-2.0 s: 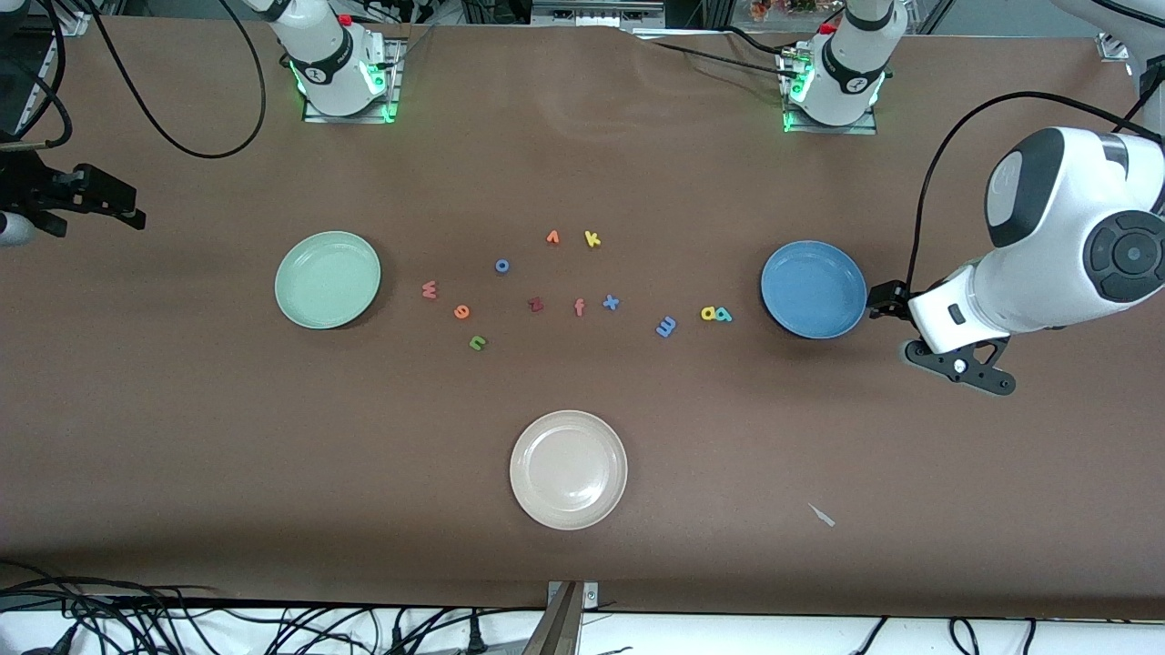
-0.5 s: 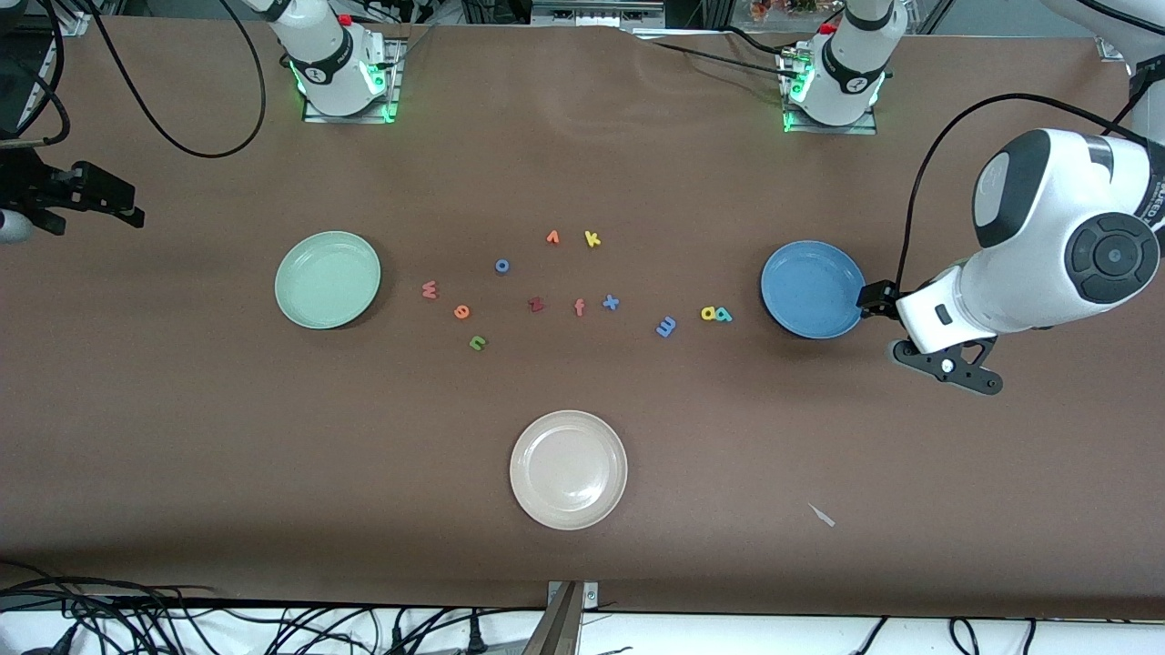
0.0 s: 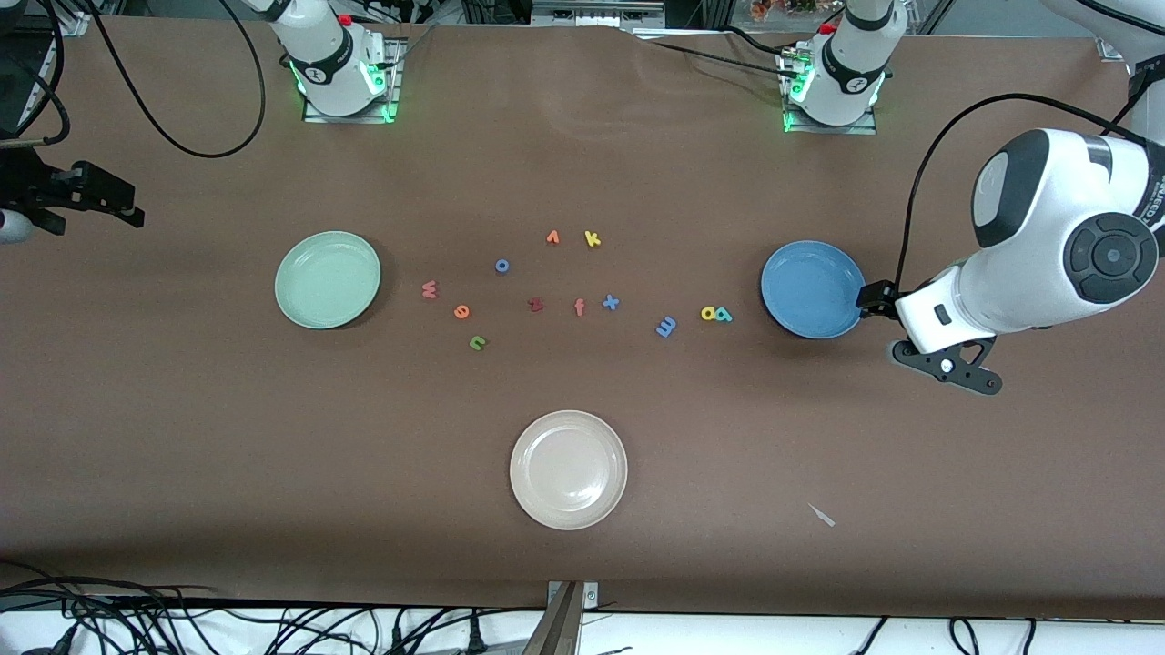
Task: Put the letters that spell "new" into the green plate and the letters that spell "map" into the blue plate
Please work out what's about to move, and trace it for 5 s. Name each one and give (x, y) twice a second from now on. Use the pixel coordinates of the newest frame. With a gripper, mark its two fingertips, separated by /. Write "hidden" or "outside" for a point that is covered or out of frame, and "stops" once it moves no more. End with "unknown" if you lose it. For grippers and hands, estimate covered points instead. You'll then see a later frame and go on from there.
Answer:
robot's left gripper: (866, 311)/(926, 332) (865, 311)/(924, 333) (864, 312)/(923, 333) (848, 312)/(907, 331) (766, 312)/(822, 312) (731, 323)/(776, 304) (714, 330)/(750, 306) (712, 333)/(743, 310) (709, 331)/(735, 310) (709, 328)/(729, 312) (711, 325)/(725, 314)
robot's right gripper: (65, 227)/(138, 220) (82, 228)/(155, 220) (146, 231)/(215, 229) (197, 257)/(262, 259) (259, 274)/(319, 280) (332, 276)/(386, 289) (379, 274)/(428, 279) (390, 281)/(433, 283) (404, 293)/(435, 293) (414, 292)/(439, 292) (415, 295)/(429, 295)

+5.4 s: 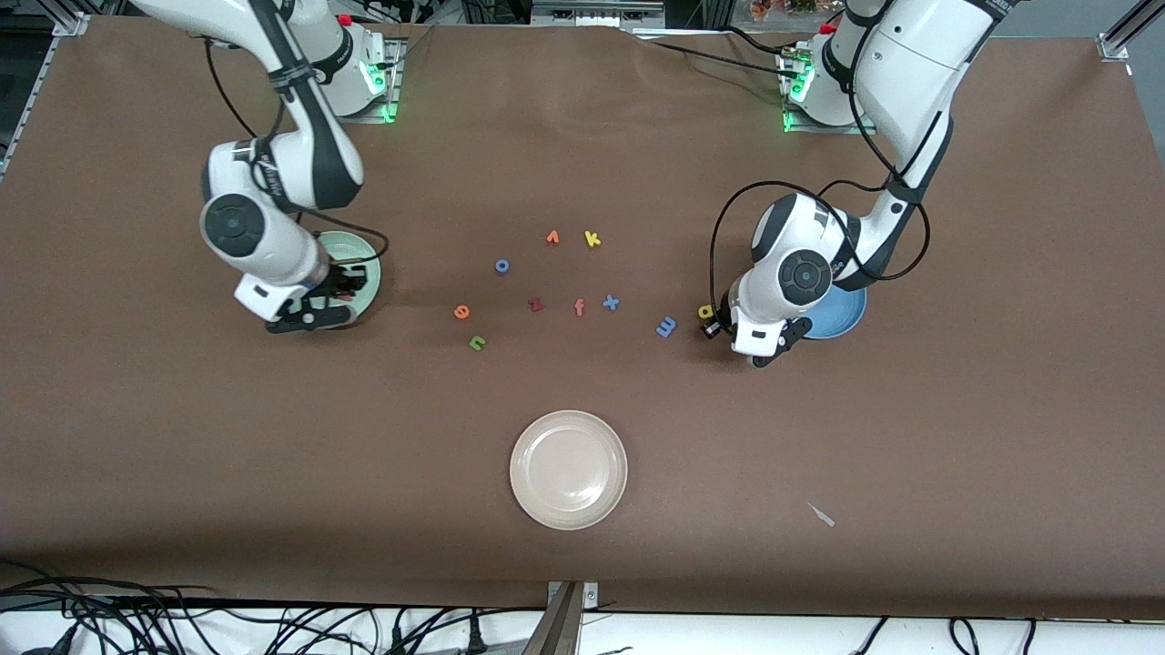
orange letter e: (461, 311) (461, 311) (461, 311) (461, 311) (461, 311) (461, 311) hidden hidden hidden (322, 289) (322, 289)
robot's left gripper: (712, 322)/(723, 314) (721, 312)/(733, 304) (776, 309)/(790, 303) (801, 296)/(815, 294) (794, 296)/(828, 291) (766, 299)/(813, 292) (719, 298)/(764, 285) (690, 308)/(728, 292) (687, 307)/(715, 295) stops
robot's right gripper: (335, 294)/(349, 292) (324, 280)/(339, 278) (313, 287)/(357, 280) (395, 291)/(438, 297) (433, 296)/(468, 310) (442, 307)/(473, 318) (450, 313)/(463, 318) (347, 299)/(362, 300) (297, 280)/(313, 280) (286, 284)/(334, 282) (403, 316)/(449, 326)

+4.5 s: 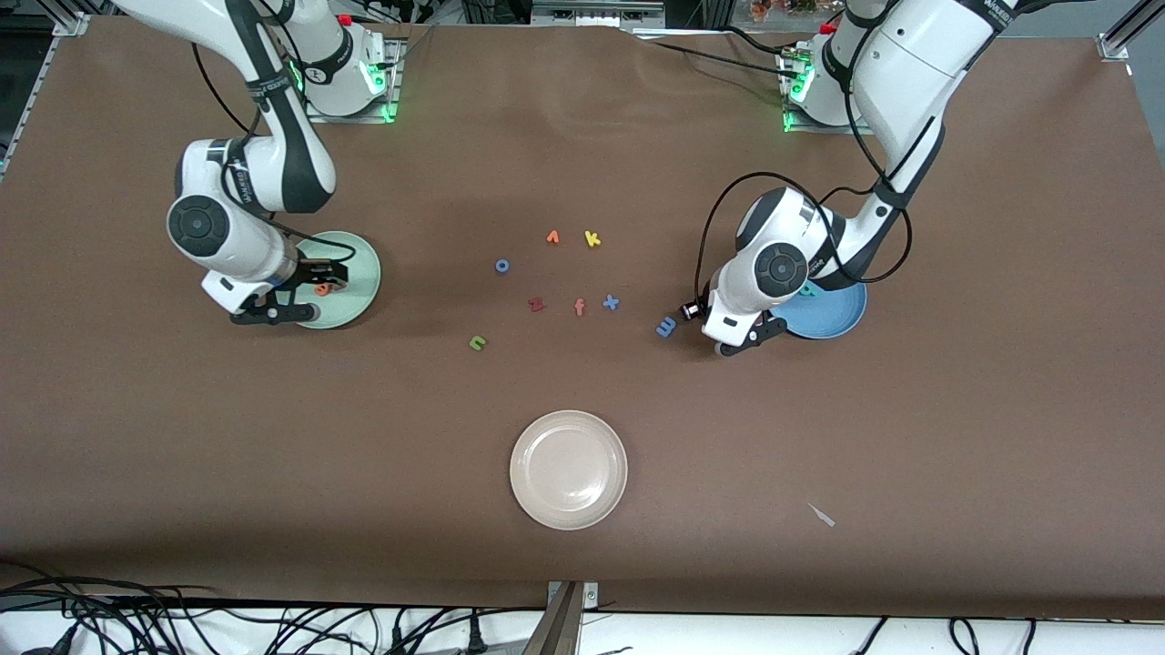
green letter n: (477, 342) hidden hidden hidden hidden hidden hidden hidden (335, 280) stops
robot's left gripper: (690, 311)/(717, 299) (691, 312)/(717, 300) (691, 312)/(717, 300) (692, 312)/(715, 301) (696, 311)/(711, 304) (697, 310)/(709, 304) (697, 310)/(709, 304) (697, 310)/(709, 304) (698, 310)/(710, 305) (727, 306)/(740, 301) (795, 298)/(810, 296)
robot's right gripper: (288, 284)/(336, 282) (406, 318)/(452, 328) (452, 349)/(488, 366) (458, 340)/(489, 355) (468, 344)/(480, 349) (383, 321)/(397, 322) (324, 284)/(338, 284) (290, 278)/(339, 275) (229, 289)/(291, 281) (151, 263)/(219, 256) (121, 231)/(191, 227)

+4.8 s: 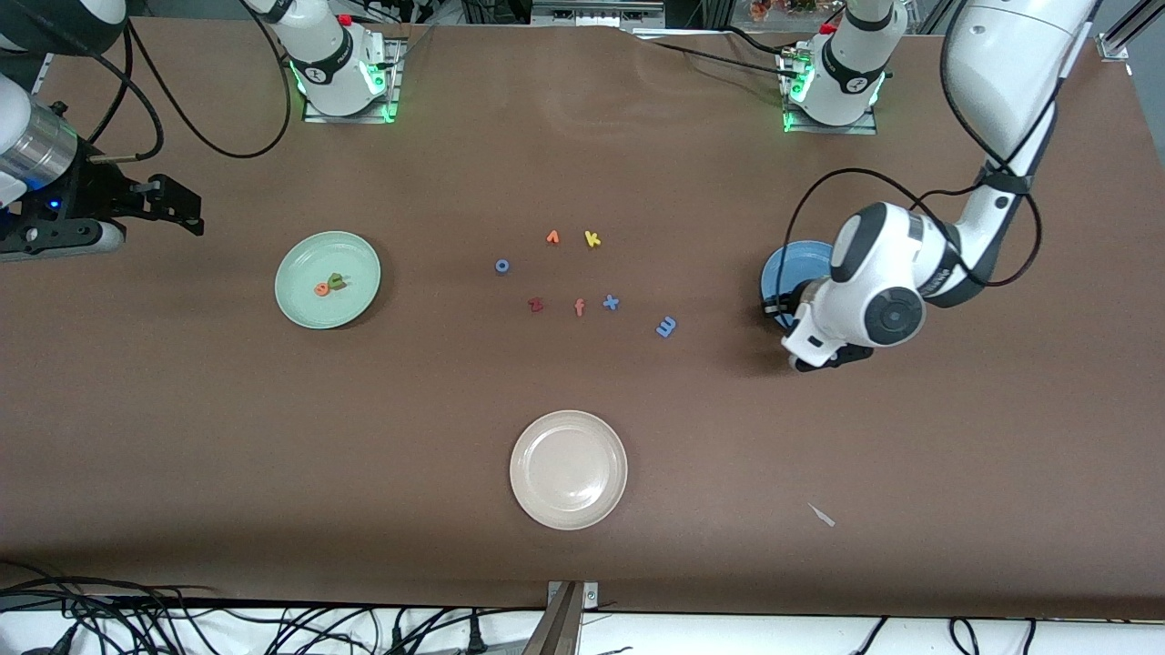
robot's left gripper: (773, 299)/(787, 296) (806, 290)/(820, 289) (795, 293)/(830, 289) (741, 299)/(789, 292) (691, 308)/(737, 302) (669, 306)/(713, 301) (658, 315)/(698, 310) (646, 329)/(684, 323) (649, 330)/(686, 328) stops
robot's right gripper: (125, 235)/(197, 229) (77, 205)/(148, 204) (80, 215)/(150, 214) stops

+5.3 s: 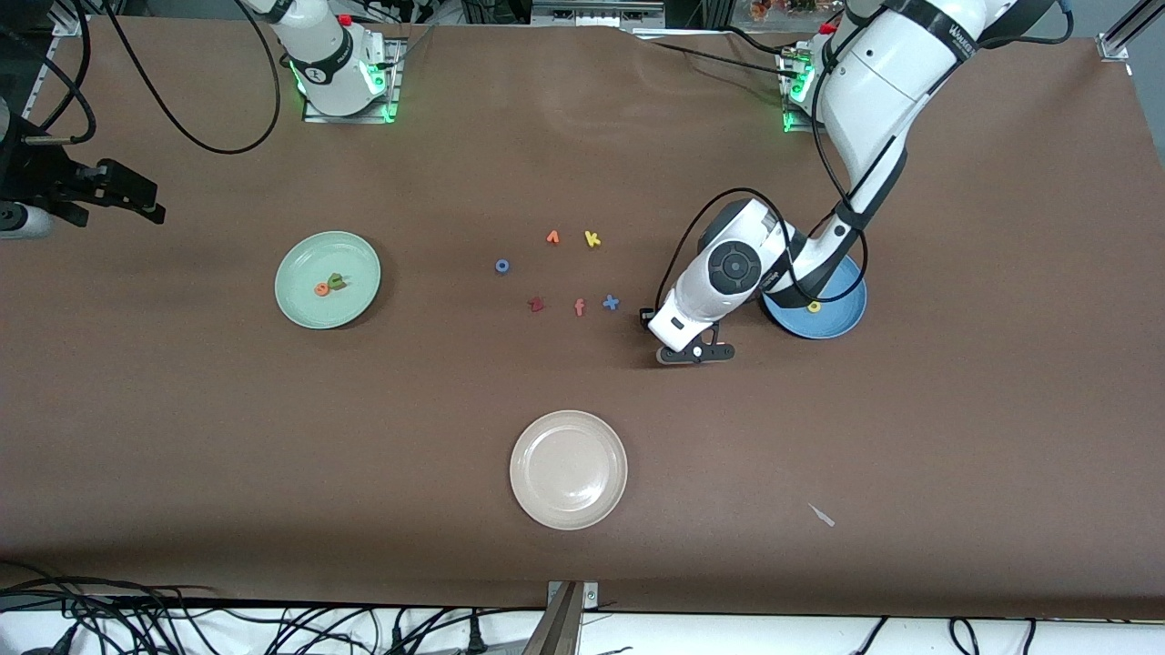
robot's left gripper: (656, 327)/(676, 326) (659, 324)/(679, 323) (711, 306)/(733, 305) (805, 289)/(827, 292) (803, 282)/(824, 285) (800, 288)/(834, 293) (827, 315)/(882, 322) (862, 333)/(923, 340) (890, 328)/(953, 343) (889, 316)/(954, 333) (893, 309)/(958, 328)

